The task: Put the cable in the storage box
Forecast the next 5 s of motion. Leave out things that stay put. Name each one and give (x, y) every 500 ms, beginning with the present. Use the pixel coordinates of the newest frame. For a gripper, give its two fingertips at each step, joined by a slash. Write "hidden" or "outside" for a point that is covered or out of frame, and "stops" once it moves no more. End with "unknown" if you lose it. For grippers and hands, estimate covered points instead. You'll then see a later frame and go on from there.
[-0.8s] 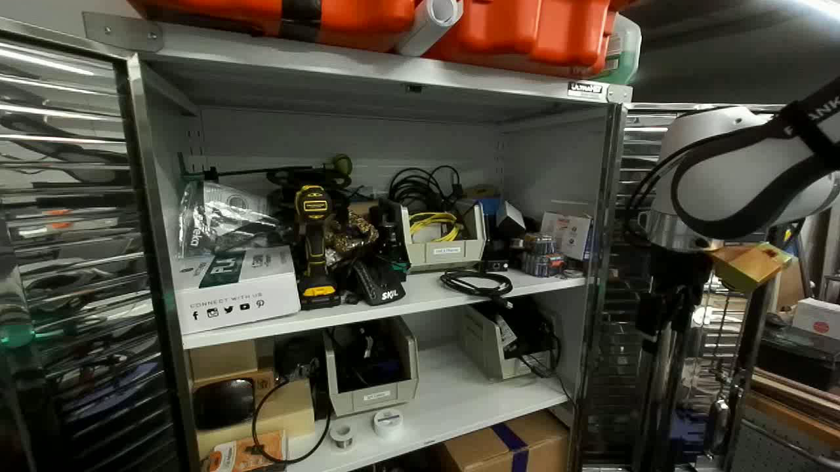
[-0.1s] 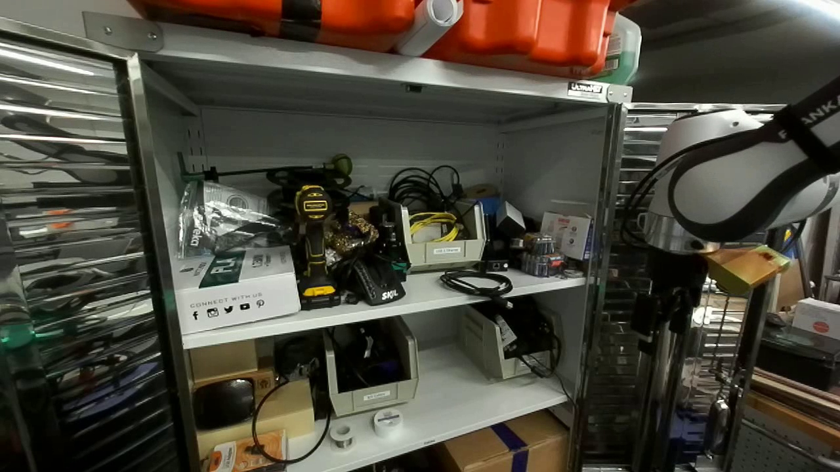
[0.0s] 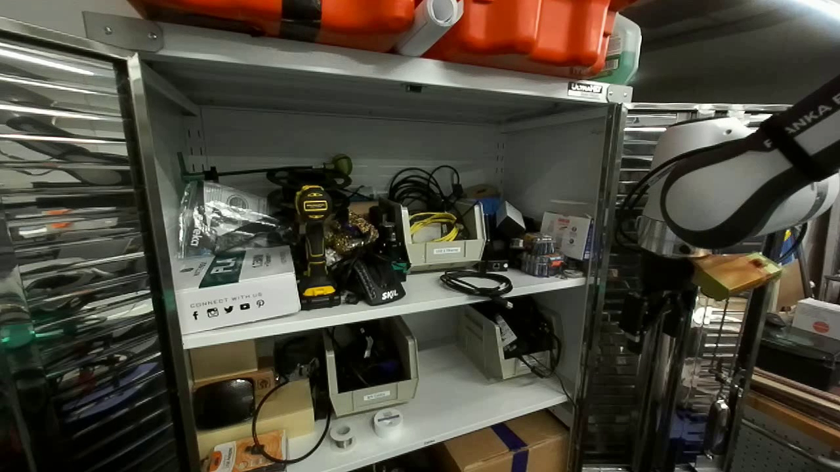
coiled black cable: (475, 283) (475, 283) (475, 283) (475, 283) (475, 283) (474, 285) (472, 287) (472, 266) (469, 226) (454, 208) (442, 211)
gripper: (667, 335)/(635, 352) (618, 324)/(576, 328) (569, 284)/(529, 280) (533, 279)/(496, 274) (525, 289)/(490, 286) (512, 293)/(498, 292) (509, 290)/(502, 290) (509, 263)/(503, 264) (512, 210)/(507, 210) (499, 200)/(494, 200) (474, 202)/(469, 202)

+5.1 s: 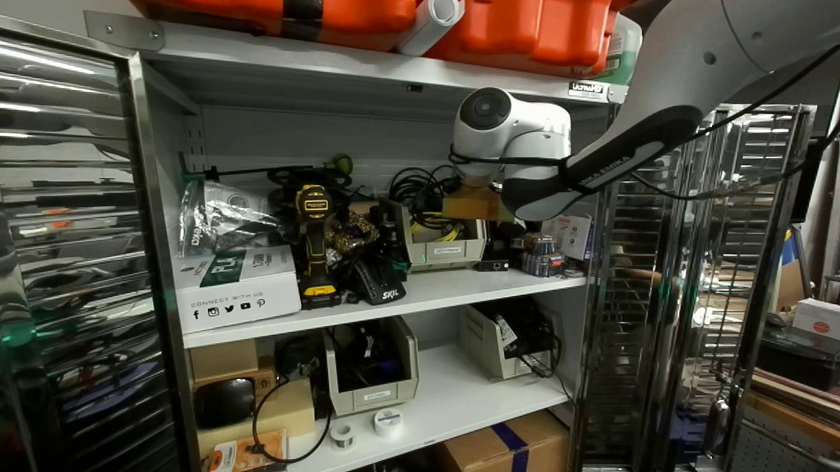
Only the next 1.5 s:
gripper: (473, 201)/(468, 201) (471, 206)/(457, 205) (489, 204)/(454, 200) (522, 231)/(481, 227)

